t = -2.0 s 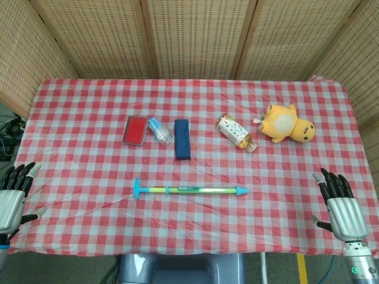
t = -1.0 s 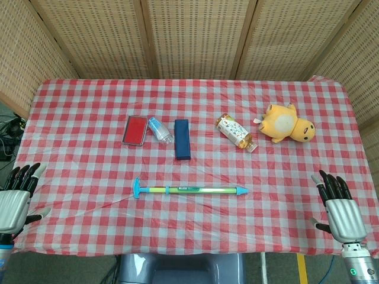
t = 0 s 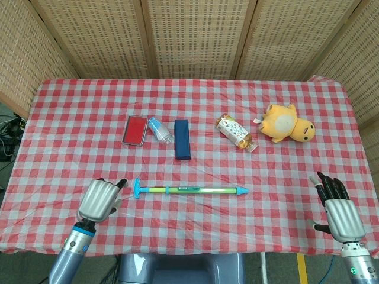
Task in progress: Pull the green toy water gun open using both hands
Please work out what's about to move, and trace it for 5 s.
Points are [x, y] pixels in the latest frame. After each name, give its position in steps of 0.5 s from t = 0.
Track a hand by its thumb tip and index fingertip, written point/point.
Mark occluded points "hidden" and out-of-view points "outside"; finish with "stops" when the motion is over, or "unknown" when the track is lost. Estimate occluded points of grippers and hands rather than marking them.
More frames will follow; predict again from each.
green toy water gun: [191, 190] [191, 190] [191, 190] [191, 190] [191, 191] [192, 192] [191, 191] [191, 192] [193, 197] [187, 188] [185, 179]
left robot hand: [121, 201]/[127, 184] [146, 201]/[153, 184] [158, 199]/[165, 182] [158, 197]/[162, 182] [150, 194]/[155, 180] [152, 196]/[156, 183] [151, 196]/[154, 183] [149, 196]/[153, 184] [149, 192]/[153, 179] [140, 186]/[144, 170] [135, 180]/[140, 163]
right robot hand: [308, 220]/[310, 177] [308, 220]/[311, 176] [310, 219]/[314, 176] [310, 219]/[314, 175] [310, 219]/[314, 175] [309, 219]/[314, 175] [309, 219]/[314, 176] [308, 220]/[313, 176] [305, 224]/[309, 178] [285, 218]/[285, 174] [255, 209]/[250, 172]

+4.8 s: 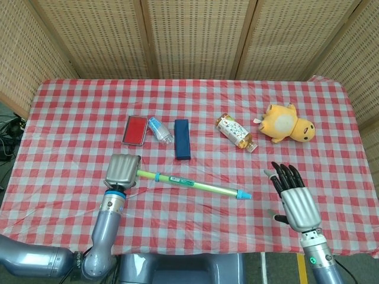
green toy water gun: [184, 182] [187, 174] [188, 176] [191, 179] [193, 183] [193, 183] [193, 181] [195, 178] [198, 175] [201, 173] [203, 172]
left robot hand: [134, 183]/[139, 165] [136, 177]/[140, 160] [137, 179]/[141, 162] [139, 182]/[143, 165] [141, 181]/[144, 167] [140, 181]/[144, 166] [133, 181]/[137, 167] [128, 180]/[131, 166] [123, 179]/[126, 165] [119, 178]/[121, 164] [117, 178]/[119, 164]
right robot hand: [268, 211]/[265, 170] [236, 206]/[229, 173] [232, 204]/[227, 172] [233, 202]/[230, 177] [233, 199]/[234, 184] [234, 198]/[235, 185] [243, 194]/[245, 181] [254, 189]/[256, 177] [266, 184]/[268, 172] [279, 180]/[282, 168] [286, 179]/[289, 166]

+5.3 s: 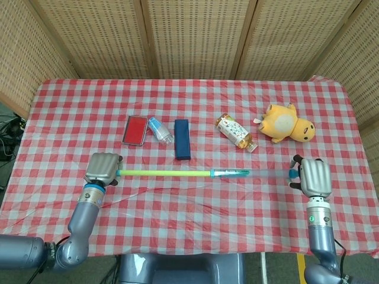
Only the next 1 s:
green toy water gun: [205, 173] [199, 185] [199, 185]
left robot hand: [118, 179]/[121, 165] [116, 192]/[125, 156] [111, 193]/[119, 156]
right robot hand: [288, 179]/[291, 166] [284, 189]/[294, 149] [287, 203]/[290, 163]

